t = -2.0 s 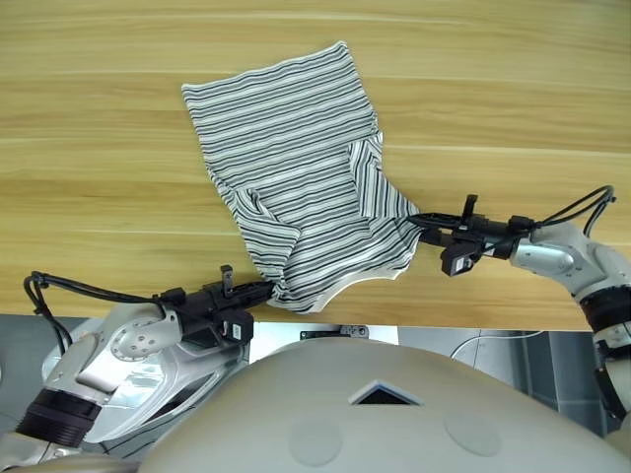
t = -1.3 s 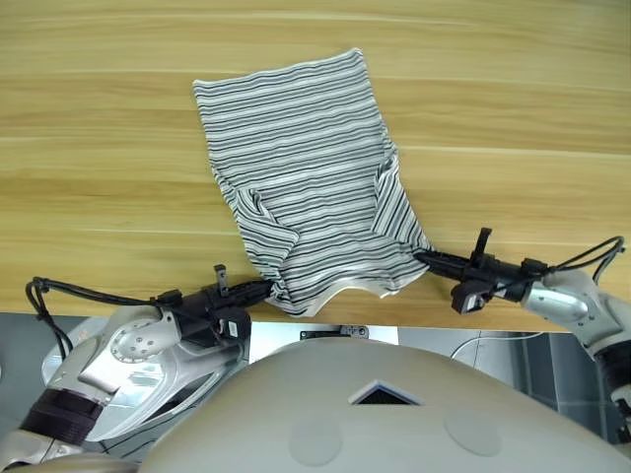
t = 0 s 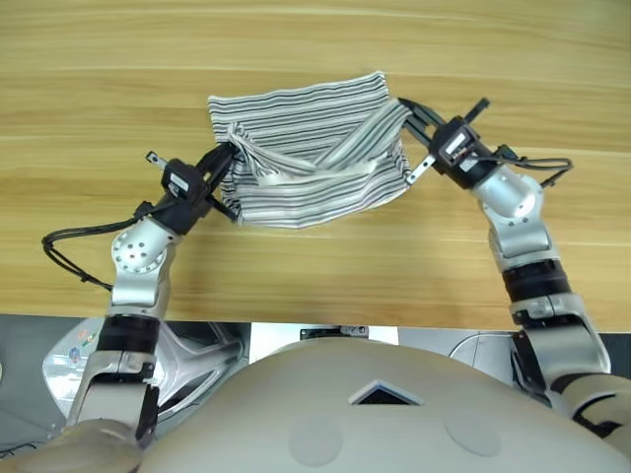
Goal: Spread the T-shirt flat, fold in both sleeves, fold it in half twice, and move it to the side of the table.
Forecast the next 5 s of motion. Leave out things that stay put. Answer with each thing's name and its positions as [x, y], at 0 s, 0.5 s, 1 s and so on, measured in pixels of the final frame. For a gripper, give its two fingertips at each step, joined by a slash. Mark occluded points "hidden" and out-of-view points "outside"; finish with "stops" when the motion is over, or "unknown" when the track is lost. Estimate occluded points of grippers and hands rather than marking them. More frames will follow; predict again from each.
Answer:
black and white striped T-shirt: [311, 154] [312, 140] [314, 137] [314, 139] [315, 141] [331, 156] [357, 179] [349, 172] [358, 191] [353, 177] [347, 163]
left gripper: [232, 142]/[237, 146] [218, 113]/[232, 119] [190, 131]/[224, 140] [205, 122]/[241, 130] [219, 114]/[258, 121] [253, 155]/[298, 162] [301, 229]/[353, 236] [302, 218]/[346, 292] [199, 91]/[260, 121] [218, 104]/[274, 138] [238, 118]/[288, 155]
right gripper: [396, 104]/[398, 98] [386, 72]/[390, 65] [400, 52]/[421, 40] [392, 55]/[416, 42] [384, 57]/[410, 44] [383, 67]/[410, 53] [386, 82]/[413, 68] [395, 77]/[423, 61] [391, 196]/[407, 180] [395, 205]/[411, 189] [399, 214]/[415, 198]

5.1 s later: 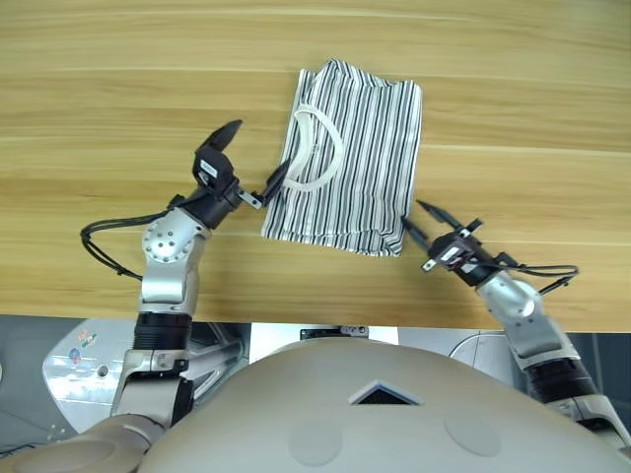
black and white striped T-shirt: [346, 161] [336, 156] [339, 158] [349, 170] [355, 175] [356, 176] [356, 176] [356, 176] [357, 174] [355, 163] [351, 161]
left gripper: [242, 120]/[291, 159] [221, 88]/[278, 129] [231, 98]/[284, 143] [218, 118]/[261, 171] [231, 172]/[248, 226] [259, 189]/[258, 239] [290, 197]/[274, 242] [302, 221]/[287, 250] [304, 234]/[298, 244] [304, 228]/[299, 235] [309, 228]/[305, 235]
right gripper: [400, 216]/[416, 200] [373, 216]/[385, 199] [346, 210]/[355, 191] [364, 226]/[373, 208] [422, 204]/[441, 182] [423, 234]/[436, 213] [409, 277]/[414, 259] [411, 276]/[413, 258] [392, 272]/[392, 254] [395, 255]/[397, 236] [387, 245]/[389, 231]

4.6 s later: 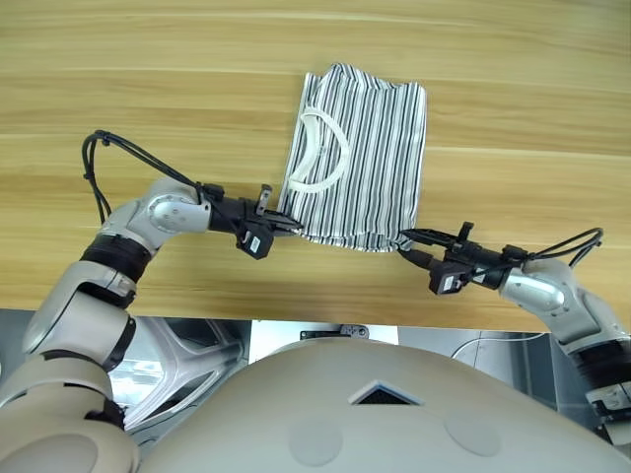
black and white striped T-shirt: [355, 161] [350, 161] [345, 162] [336, 181] [332, 172] [330, 149] [327, 139] [332, 137] [346, 129] [385, 122] [457, 138]
left gripper: [304, 226]/[299, 233] [311, 229]/[307, 236] [317, 233]/[314, 239] [289, 228]/[290, 235] [277, 179]/[280, 186] [270, 120]/[277, 128] [223, 92]/[239, 98] [173, 79]/[198, 81] [184, 83]/[207, 83] [175, 90]/[197, 89] [141, 117]/[163, 112]
right gripper: [396, 250]/[399, 232] [385, 244]/[386, 231] [374, 237]/[374, 230] [388, 237]/[388, 229] [390, 181]/[392, 173] [385, 115]/[392, 105] [358, 110]/[373, 93] [343, 114]/[360, 100] [409, 77]/[425, 81] [505, 23]/[519, 37] [530, 62]/[543, 75]

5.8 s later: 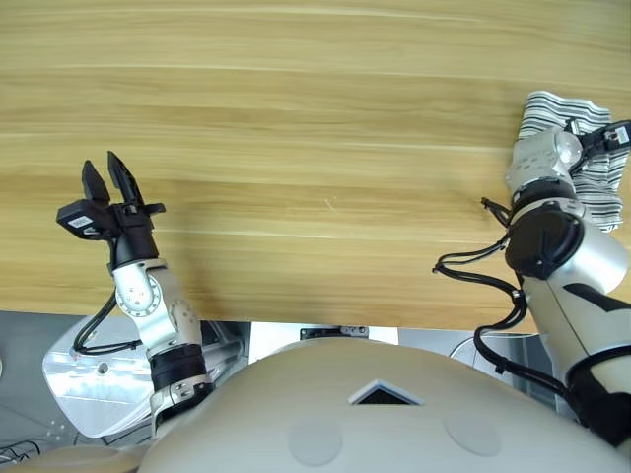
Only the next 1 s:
left gripper: [87, 160]/[109, 151] [102, 104]/[125, 96] [174, 136]/[196, 130]
right gripper: [570, 123]/[580, 135] [295, 51]/[314, 33] [368, 95]/[389, 84]

